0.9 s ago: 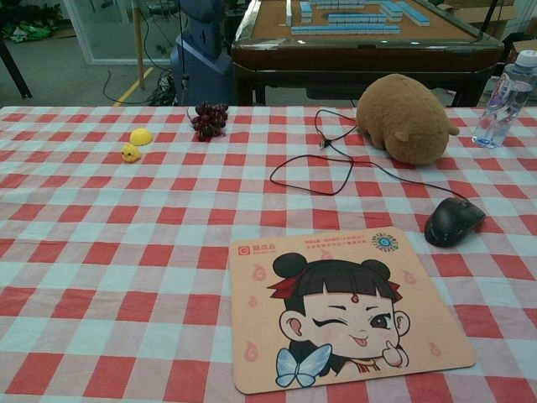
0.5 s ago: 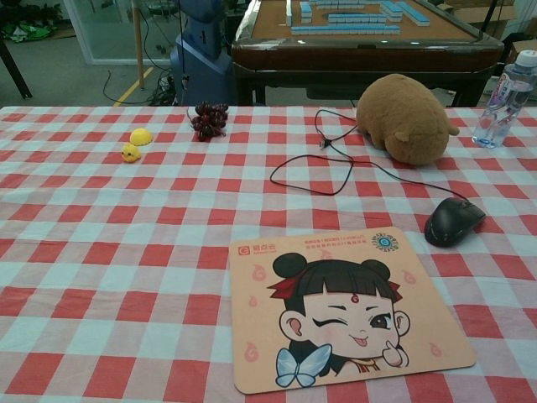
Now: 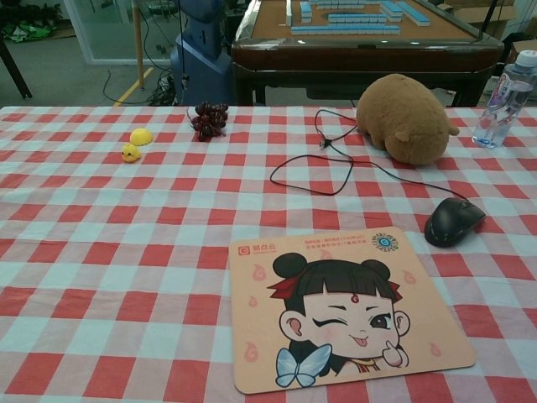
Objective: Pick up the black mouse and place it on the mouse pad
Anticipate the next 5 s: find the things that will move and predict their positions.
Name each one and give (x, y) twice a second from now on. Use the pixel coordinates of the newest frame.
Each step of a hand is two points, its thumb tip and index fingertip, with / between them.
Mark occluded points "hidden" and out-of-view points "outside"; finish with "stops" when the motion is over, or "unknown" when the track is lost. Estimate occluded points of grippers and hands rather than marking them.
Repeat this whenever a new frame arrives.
black wired mouse: (453, 222) (453, 222) (453, 222) (453, 222) (453, 222) (453, 222) (450, 219) (442, 211) (420, 216) (394, 237) (372, 267)
silver robot hand: outside (535, 191)/(495, 140) (506, 208)/(458, 157) (481, 221)/(428, 173) (474, 228)/(423, 183) (472, 232)/(429, 194) (467, 230)/(430, 200) (461, 221)/(423, 193) (440, 224)/(398, 197) (415, 242)/(369, 218) (394, 268)/(342, 248)

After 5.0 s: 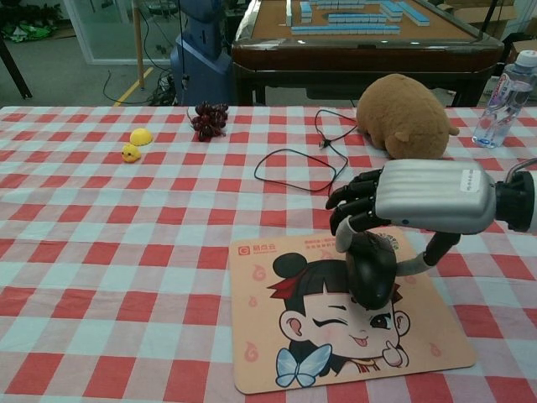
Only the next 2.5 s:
black wired mouse: (371, 269) (370, 294) (367, 299) stops
silver robot hand: (393, 270)/(341, 250) (393, 287)/(337, 278) (388, 290)/(325, 281) (395, 268)/(300, 238) (449, 226)/(379, 184) (535, 181)/(518, 127)

